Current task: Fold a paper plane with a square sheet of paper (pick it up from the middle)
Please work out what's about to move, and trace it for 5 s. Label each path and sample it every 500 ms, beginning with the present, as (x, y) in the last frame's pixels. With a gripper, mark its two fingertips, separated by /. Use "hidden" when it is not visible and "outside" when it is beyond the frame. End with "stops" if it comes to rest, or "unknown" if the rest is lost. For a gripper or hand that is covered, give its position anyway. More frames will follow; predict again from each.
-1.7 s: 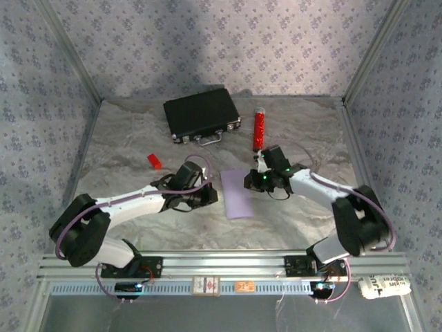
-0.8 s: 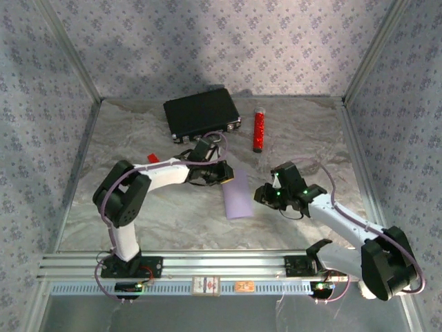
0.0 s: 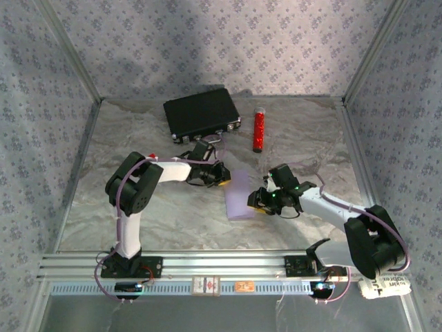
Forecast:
purple paper sheet: (238, 194) (239, 194) (239, 194) (239, 194) (238, 193) (238, 192) (237, 190) (236, 188) (235, 186) (237, 184) (238, 182)
robot's left gripper: (229, 181)/(231, 180) (229, 181)/(231, 180) (229, 181)/(231, 180) (230, 181)/(231, 180) (230, 181)/(232, 180) (228, 175)/(235, 173) (215, 180)/(225, 177) (217, 189)/(226, 187) (214, 189)/(223, 187) (214, 189)/(224, 189) (230, 202)/(240, 212)
robot's right gripper: (248, 205)/(255, 208) (246, 203)/(255, 207) (244, 199)/(250, 203) (243, 195)/(247, 198) (244, 195)/(246, 197) (245, 192)/(246, 193) (243, 190)/(244, 191) (242, 184)/(244, 185) (245, 183)/(245, 183) stops

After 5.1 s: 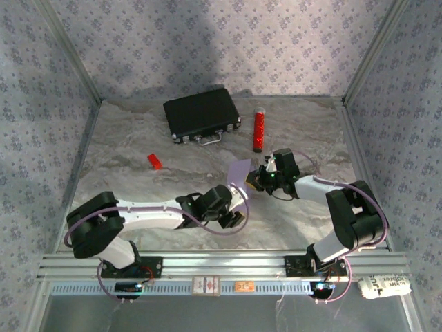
robot's left gripper: (233, 203)/(242, 215) (234, 195)/(242, 210) (237, 196)/(244, 208) (240, 199)/(243, 204) (241, 198)/(243, 202) (242, 201)/(242, 202) (241, 203)/(241, 203) (245, 208)/(245, 208) (237, 202)/(237, 202) (234, 197)/(235, 197) (233, 198)/(236, 199)
robot's right gripper: (245, 181)/(245, 181) (245, 182)/(245, 182) (245, 181)/(246, 182) (246, 181)/(246, 182) (247, 181)/(247, 181) (247, 180)/(247, 181) (255, 181)/(259, 184) (264, 189)/(268, 193) (259, 195)/(261, 197) (245, 201)/(246, 201) (241, 195)/(241, 196)

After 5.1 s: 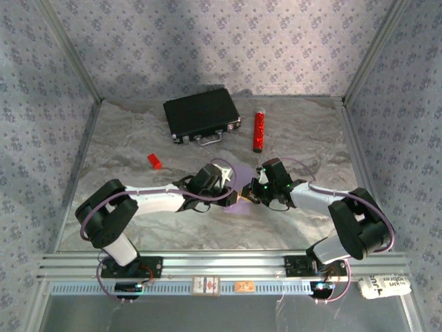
robot's left gripper: (234, 197)/(237, 198) (234, 197)/(236, 197) (236, 194)/(237, 195) (236, 194)/(236, 194) (236, 196)/(236, 196) (237, 198)/(237, 198) (241, 195)/(241, 195) (241, 194)/(243, 194) (242, 192)/(244, 192) (241, 194)/(243, 194) (241, 194)/(241, 194)
robot's right gripper: (241, 195)/(241, 196) (241, 195)/(241, 196) (241, 195)/(241, 196) (244, 195)/(245, 196) (245, 207)/(245, 207) (253, 206)/(253, 206) (251, 202)/(252, 203) (246, 199)/(246, 199) stops

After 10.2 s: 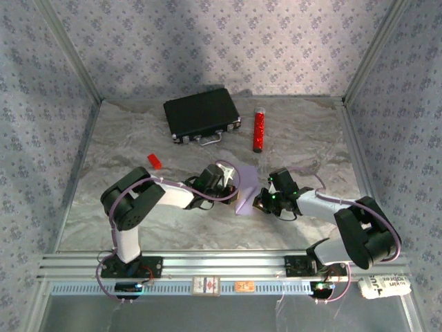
robot's right gripper: (254, 205)/(255, 206) (254, 205)/(255, 206) (254, 205)/(255, 206) (254, 205)/(255, 206) (254, 205)/(255, 206) (254, 205)/(255, 206) (254, 205)/(255, 206) (252, 197)/(252, 197) (240, 190)/(240, 190) (244, 199)/(244, 199) (246, 190)/(246, 190)

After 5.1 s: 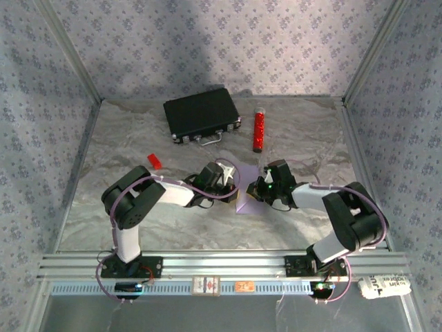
robot's left gripper: (238, 193)/(238, 193) (238, 193)/(238, 193) (238, 193)/(238, 193) (238, 193)/(238, 193) (238, 193)/(238, 193) (238, 193)/(238, 193) (238, 193)/(239, 193) (234, 190)/(239, 191) (244, 201)/(244, 201) (246, 206)/(246, 206) (245, 208)/(245, 208)
robot's right gripper: (246, 192)/(247, 192) (249, 189)/(249, 189) (253, 191)/(253, 191) (257, 186)/(257, 186) (259, 187)/(259, 187) (246, 192)/(246, 192) (246, 197)/(247, 197) stops

